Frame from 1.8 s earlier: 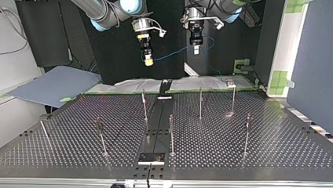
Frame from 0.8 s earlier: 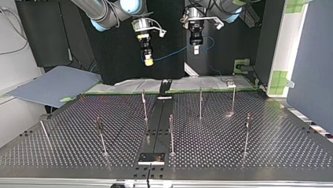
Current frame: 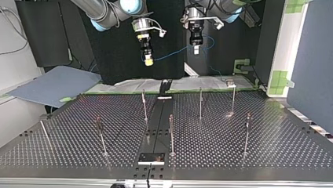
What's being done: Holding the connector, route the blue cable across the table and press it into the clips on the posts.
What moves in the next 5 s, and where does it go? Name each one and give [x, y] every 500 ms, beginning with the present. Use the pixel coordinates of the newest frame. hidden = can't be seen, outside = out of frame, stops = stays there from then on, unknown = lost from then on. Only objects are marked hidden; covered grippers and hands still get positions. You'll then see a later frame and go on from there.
yellow connector: [149, 62] [149, 62] [149, 62] [149, 62] [149, 62] [150, 61] [150, 60] [151, 58] [152, 61] [153, 64] [156, 70]
blue cable: [198, 50] [198, 50] [198, 50] [198, 50] [198, 50] [198, 50] [198, 49] [199, 49] [200, 52] [200, 55] [203, 59]
robot's left gripper: [196, 53] [196, 53] [196, 53] [196, 53] [196, 53] [196, 53] [196, 53] [196, 53] [200, 51] [200, 53] [204, 65]
robot's right gripper: [150, 62] [150, 62] [150, 62] [150, 62] [150, 62] [150, 62] [152, 59] [152, 57] [152, 57] [151, 58] [157, 70]

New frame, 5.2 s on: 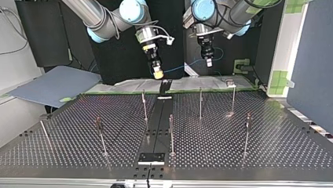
yellow connector: [159, 75] [161, 76] [170, 78] [174, 85] [179, 92] [185, 101] [191, 109] [194, 118] [198, 120] [197, 124] [195, 127]
blue cable: [205, 61] [209, 63] [217, 69] [227, 74] [232, 79] [237, 84] [242, 91] [246, 96] [247, 99] [247, 100] [247, 102]
robot's left gripper: [209, 66] [217, 68] [226, 76] [239, 85] [249, 91] [256, 97] [262, 107] [272, 115] [271, 123] [282, 128] [275, 133]
robot's right gripper: [159, 75] [162, 76] [170, 77] [176, 83] [178, 91] [185, 100] [192, 106] [195, 116] [198, 117] [198, 122] [196, 124]

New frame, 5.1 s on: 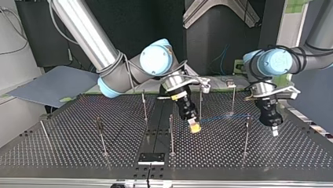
yellow connector: [195, 128] [190, 132] [188, 134] [188, 138] [190, 139] [193, 136] [195, 133] [193, 132] [192, 132] stops
blue cable: [247, 102] [245, 103] [243, 103] [243, 104] [243, 104] [243, 103] [243, 101] [242, 98] [240, 97] stops
robot's left gripper: [276, 135] [275, 137] [270, 135] [270, 133] [269, 133] [274, 128] [272, 121] [266, 115] [265, 106] [255, 105] [247, 109]
robot's right gripper: [196, 125] [189, 129] [189, 130] [189, 136] [187, 141] [194, 132] [195, 130] [192, 129] stops

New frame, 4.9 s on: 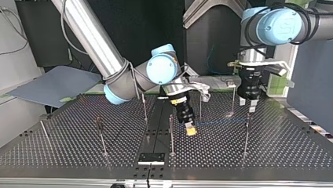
yellow connector: [191, 131] [190, 131] [189, 131] [189, 131] [189, 131] [190, 130] [188, 123] [185, 113] [183, 105] [182, 99] [181, 95]
blue cable: [239, 97] [239, 97] [238, 97] [238, 97] [238, 97] [238, 97] [237, 95] [236, 94] stops
robot's left gripper: [248, 108] [244, 117] [238, 124] [236, 129] [237, 130] [236, 128] [231, 115] [224, 104] [221, 101] [217, 91] [216, 92]
robot's right gripper: [191, 128] [190, 128] [190, 128] [189, 128] [189, 128] [190, 127] [187, 120] [185, 110] [182, 100] [181, 96] [181, 92]

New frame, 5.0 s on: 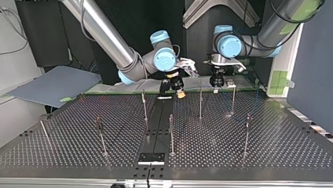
yellow connector: [181, 95] [179, 95] [175, 100] [170, 104] [166, 106] [162, 107] [160, 108] [159, 108] stops
blue cable: [235, 92] [234, 92] [233, 93] [232, 95] [231, 98] [230, 98] [229, 97] [228, 96] stops
robot's left gripper: [216, 92] [216, 95] [218, 101] [218, 108] [219, 109] [217, 105] [215, 102] [213, 94] [206, 88] [196, 88] [190, 93]
robot's right gripper: [181, 92] [179, 92] [175, 97] [169, 101] [165, 103] [163, 104] [160, 105] [160, 105] [159, 105] [158, 105] [157, 106]

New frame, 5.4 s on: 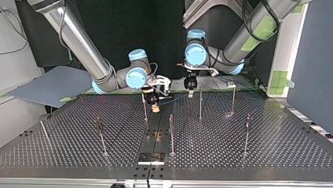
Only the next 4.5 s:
yellow connector: [156, 109] [156, 109] [156, 109] [156, 109] [156, 109] [155, 109] [152, 113] [149, 115] [144, 115] [139, 115]
blue cable: [226, 96] [226, 96] [225, 96] [225, 96] [225, 97] [224, 97] [223, 97] [221, 97] [219, 99] [217, 101]
robot's left gripper: [190, 94] [190, 94] [187, 97] [188, 100] [188, 101] [188, 101] [186, 100] [184, 103] [184, 107] [186, 114]
robot's right gripper: [157, 106] [157, 106] [157, 106] [157, 106] [156, 106] [156, 106] [154, 109] [151, 113] [145, 109] [138, 113]

